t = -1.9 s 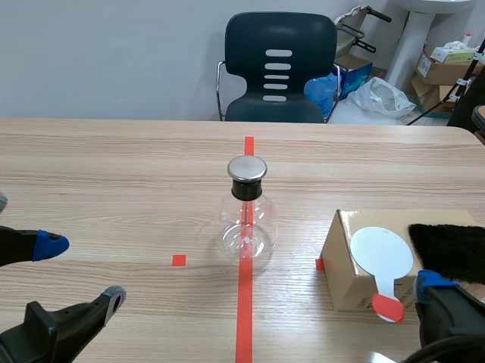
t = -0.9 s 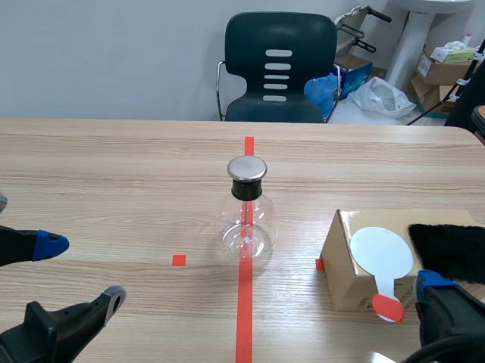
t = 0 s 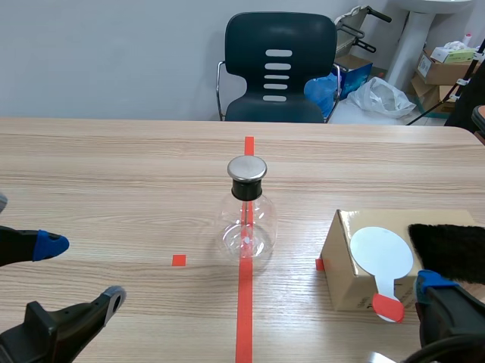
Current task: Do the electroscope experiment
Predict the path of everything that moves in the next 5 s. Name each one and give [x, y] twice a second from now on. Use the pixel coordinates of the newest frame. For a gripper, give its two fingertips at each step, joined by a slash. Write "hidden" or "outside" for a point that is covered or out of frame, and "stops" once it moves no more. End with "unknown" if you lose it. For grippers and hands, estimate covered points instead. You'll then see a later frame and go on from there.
robot's right gripper: [423, 286]/[423, 286] [419, 314]/[445, 272] [396, 334]/[425, 281] [365, 334]/[394, 281] [359, 328]/[387, 277] [364, 319]/[384, 283] [373, 312]/[386, 291] [379, 302]/[380, 300] stops

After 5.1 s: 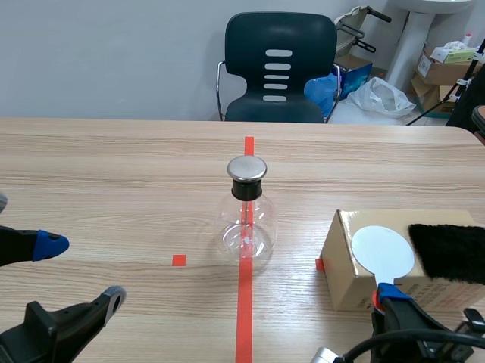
white paddle with red handle: [383, 262] [383, 262] [383, 262] [383, 262] [388, 252] [398, 227] [409, 202] [391, 161] [354, 158] [340, 158] [336, 164]
robot's left gripper: [73, 249]/[122, 290] [73, 248]/[122, 290] [73, 248]/[122, 290] [73, 248]/[122, 290] [82, 246]/[112, 272] [122, 255]/[123, 256] [143, 247]/[143, 247] [167, 253]/[167, 253] [181, 249]/[181, 249] [193, 245]/[193, 245] [194, 245]/[194, 245]
robot's right gripper: [380, 300]/[380, 299] [380, 300]/[380, 299] [380, 300]/[380, 299] [380, 300]/[380, 299] [380, 300]/[380, 299] [378, 298]/[378, 297] [406, 238]/[407, 237] [385, 182]/[386, 181] [347, 188]/[347, 187] [330, 183]/[331, 182] [329, 189]/[329, 188]

